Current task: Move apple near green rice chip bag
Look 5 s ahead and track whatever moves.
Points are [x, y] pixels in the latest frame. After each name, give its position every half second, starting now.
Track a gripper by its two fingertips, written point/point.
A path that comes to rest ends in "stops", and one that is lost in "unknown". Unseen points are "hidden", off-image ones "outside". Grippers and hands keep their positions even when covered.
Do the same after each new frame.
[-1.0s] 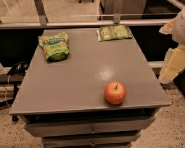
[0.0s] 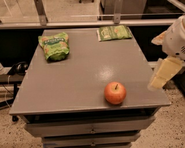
red apple: [115, 93] [115, 93] [115, 93] [115, 93] [115, 93] [114, 89] [113, 79] [112, 63] [110, 61] [94, 51] [79, 45]
robot gripper with yellow fingers: [150, 88]/[152, 42] [136, 97]/[141, 52] [123, 106]/[131, 63] [116, 111]/[124, 71] [108, 112]/[116, 79] [105, 98]/[110, 78] [104, 87]/[109, 69] [103, 71]/[108, 53] [101, 69]/[106, 51] [84, 59]/[91, 41] [71, 51]/[77, 36]

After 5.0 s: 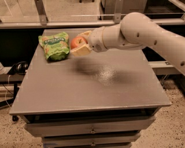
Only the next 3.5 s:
red apple: [79, 45] [75, 45] [73, 45] [72, 46] [72, 47] [72, 48] [73, 49] [73, 50]
robot gripper with yellow fingers: [71, 51]/[77, 36] [67, 51]/[73, 36] [66, 51]/[72, 36] [65, 52]/[71, 37] [65, 54]/[71, 38] [66, 56]/[72, 39] [70, 59]/[77, 36] [73, 61]/[82, 34]

